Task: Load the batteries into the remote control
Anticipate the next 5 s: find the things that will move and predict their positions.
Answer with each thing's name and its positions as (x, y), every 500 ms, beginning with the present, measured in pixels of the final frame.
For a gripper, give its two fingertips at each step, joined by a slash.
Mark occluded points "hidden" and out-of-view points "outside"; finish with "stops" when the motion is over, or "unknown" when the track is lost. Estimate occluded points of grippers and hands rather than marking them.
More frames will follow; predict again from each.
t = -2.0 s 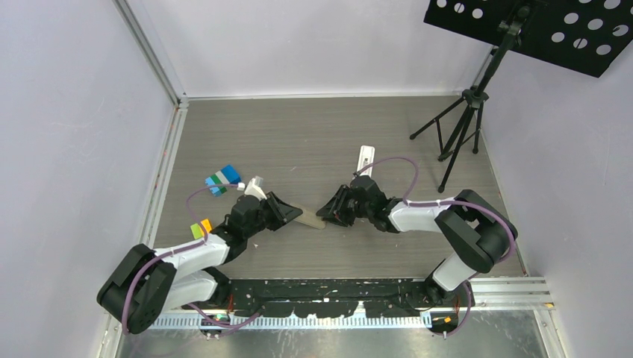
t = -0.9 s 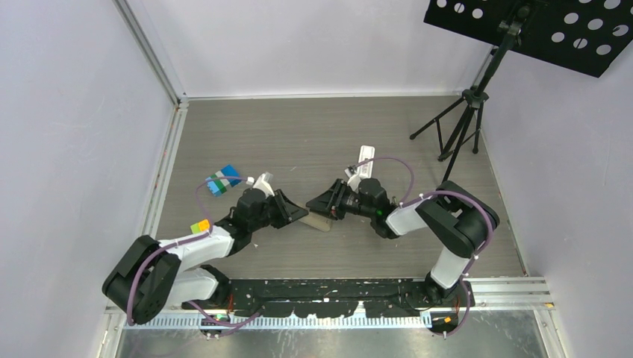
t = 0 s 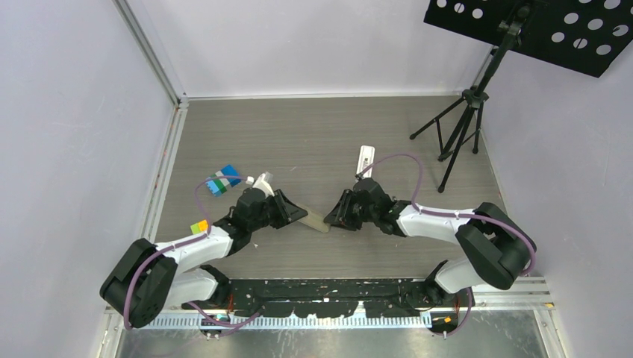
beige remote control: (312, 221) (311, 221) (310, 219) (309, 218) (308, 214) (307, 210) (307, 208) (308, 208) (303, 211) (315, 224) (326, 232)
small beige battery cover: (320, 225) (319, 225) (318, 224) (318, 223) (317, 219) (316, 215) (316, 212) (321, 209) (341, 215) hidden hidden
robot's left gripper: (301, 215)/(305, 213) (301, 215)/(305, 213) (301, 214)/(304, 212) (300, 213)/(304, 211) (299, 210)/(303, 208) (298, 208)/(302, 206) (299, 205)/(303, 203) (300, 205)/(304, 203) (294, 202)/(299, 201) (311, 218)/(314, 220) (322, 225)/(323, 228)
robot's right gripper: (325, 220)/(331, 223) (322, 217)/(328, 221) (319, 216)/(326, 220) (317, 213)/(326, 219) (316, 208)/(325, 215) (316, 204)/(321, 210) (316, 203)/(321, 208) (324, 200)/(328, 205) (346, 196)/(358, 205) (333, 217)/(343, 212) (321, 247)/(324, 239)

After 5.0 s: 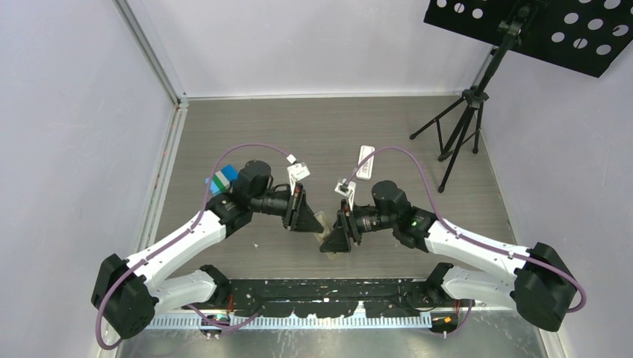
beige remote control: (325, 233) (326, 217) (325, 210) (320, 202) (317, 196) (318, 196) (318, 195) (319, 197) (322, 201) stops
small black battery: hidden hidden (398, 222) (398, 222) (398, 222) (398, 222) (398, 222) hidden hidden hidden (329, 206)
robot's left gripper: (321, 225)/(323, 228) (325, 202)/(329, 208) (328, 194)/(329, 196) (318, 183)/(322, 186) (321, 184)/(325, 188) (322, 185)/(326, 188) (322, 184)/(325, 186) (320, 183)/(324, 186) (322, 189)/(326, 189) stops
robot's right gripper: (321, 248)/(324, 238) (318, 226)/(319, 222) (313, 214)/(315, 210) (346, 189)/(364, 191) (388, 202)/(399, 207) (394, 200)/(407, 204) (399, 216)/(410, 221) (399, 219)/(404, 222) (386, 207)/(387, 207) (337, 188)/(338, 188) (328, 194)/(329, 194)

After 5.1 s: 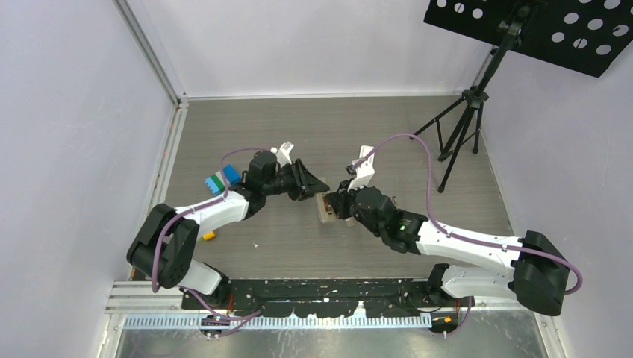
beige remote control: (324, 201) (325, 197) (326, 190) (327, 182) (329, 168) (330, 166) (331, 165) (331, 165) (332, 166) (328, 173) (326, 180)
small black battery: (329, 206) (330, 203) (331, 196) (331, 188) (333, 173) (334, 172) (335, 171) (335, 171) (336, 173) (330, 181) (327, 188)
robot's left gripper: (325, 190)/(328, 187) (325, 191)/(328, 188) (327, 189)/(329, 186) (325, 172)/(328, 169) (326, 157)/(329, 154) (326, 156)/(329, 153) (328, 156)/(331, 153) (330, 156)/(332, 153) (330, 155)/(332, 152) (329, 161)/(332, 160) (329, 172)/(331, 171)
robot's right gripper: (329, 195)/(330, 195) (325, 200)/(332, 196) (323, 199)/(341, 193) (355, 177)/(371, 195) (342, 169)/(349, 193) (334, 157)/(336, 179) (332, 159)/(333, 175) (331, 157)/(331, 173) (330, 160)/(330, 172) (332, 169)/(341, 180) (329, 188)/(338, 186)

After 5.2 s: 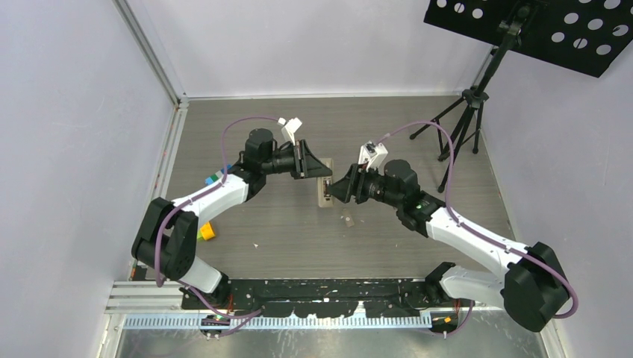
beige remote control: (325, 183) (325, 183) (324, 185) (318, 189) (318, 188) (318, 188) (326, 194) (340, 203) (344, 203) (345, 201) (346, 191)
small black battery: (326, 191) (326, 191) (325, 193) (320, 196) (320, 195) (320, 195) (327, 200) (341, 208) (345, 209) (345, 206) (346, 195)
small black battery: hidden hidden hidden (395, 203) (395, 203) (395, 203) hidden (346, 204) (349, 208) (349, 205) (350, 194)
robot's left gripper: (329, 172)/(331, 171) (329, 173)/(332, 172) (328, 173)/(330, 173) (319, 178)/(323, 178) (318, 177)/(321, 178) (317, 177)/(321, 177) (328, 185)/(331, 184) (342, 192)/(344, 190) (346, 191)/(347, 189) (346, 190)/(347, 188) (347, 185)/(347, 182)
robot's right gripper: (328, 188)/(339, 186) (327, 187)/(334, 185) (329, 189)/(344, 187) (376, 189)/(394, 195) (394, 202)/(406, 206) (395, 203)/(397, 203) (363, 191)/(364, 191) (347, 198)/(347, 198) (347, 203)/(348, 203) (345, 208)/(350, 207) (345, 194)/(357, 194)

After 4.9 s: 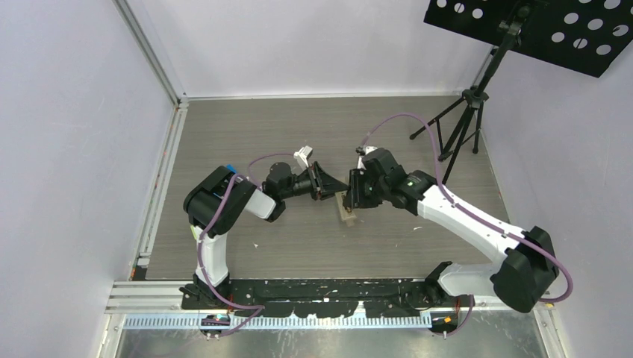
beige remote control: (345, 200) (347, 169) (355, 142) (355, 141) (355, 144) (356, 146) (347, 155) (345, 170) (344, 173) (340, 190) (330, 212)
small black battery: (345, 205) (348, 172) (357, 147) (356, 145) (355, 147) (356, 149) (348, 160) (345, 177) (344, 180) (340, 196) (332, 217)
small black battery: (349, 204) (351, 171) (360, 145) (359, 143) (358, 145) (359, 147) (352, 159) (349, 176) (348, 179) (344, 195) (335, 216)
robot's left gripper: (346, 188)/(347, 186) (346, 161)/(346, 157) (352, 133)/(350, 128) (352, 133)/(350, 128) (353, 135)/(350, 131) (353, 137)/(352, 133) (348, 144)/(347, 141) (348, 159)/(348, 158) (347, 162)/(347, 160) (340, 178)/(342, 177) (332, 201)/(335, 199)
robot's right gripper: (345, 203)/(353, 202) (349, 174)/(368, 182) (351, 151)/(359, 164) (349, 147)/(354, 158) (355, 145)/(358, 155) (356, 149)/(358, 153) (354, 159)/(365, 168) (350, 178)/(358, 180) (346, 180)/(355, 181) (350, 175)/(369, 179) (352, 185)/(371, 191)

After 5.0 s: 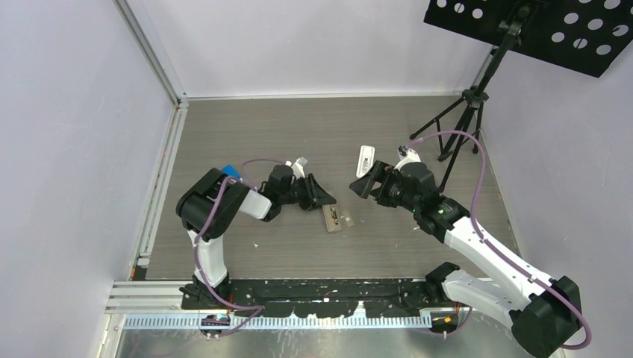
beige remote control: (330, 213) (327, 209) (325, 210) (324, 210) (323, 209) stops
small beige battery cover: (348, 220) (348, 220) (348, 220) hidden hidden hidden hidden (348, 220) (350, 218) (352, 213) (355, 181)
small black battery: (332, 218) (328, 213) (325, 214) (325, 214) (325, 212) (326, 207) stops
small black battery: (335, 217) (331, 212) (328, 213) (328, 213) (327, 210) (327, 204) stops
robot's left gripper: (332, 202)/(335, 200) (323, 199)/(333, 193) (306, 197)/(322, 191) (310, 181)/(324, 178) (318, 188)/(325, 187) (302, 199)/(308, 198) (279, 195)/(290, 192) (275, 192)/(291, 189) (273, 192)/(289, 189) (271, 190)/(288, 187) (286, 188)/(302, 187)
robot's right gripper: (352, 185)/(371, 191) (353, 186)/(372, 193) (351, 196)/(366, 203) (324, 227)/(332, 227) (329, 229)/(334, 229) (336, 225)/(342, 225) (349, 207)/(356, 209) (346, 206)/(351, 210) (346, 208)/(349, 211) (346, 209)/(346, 209) (353, 177)/(353, 177)

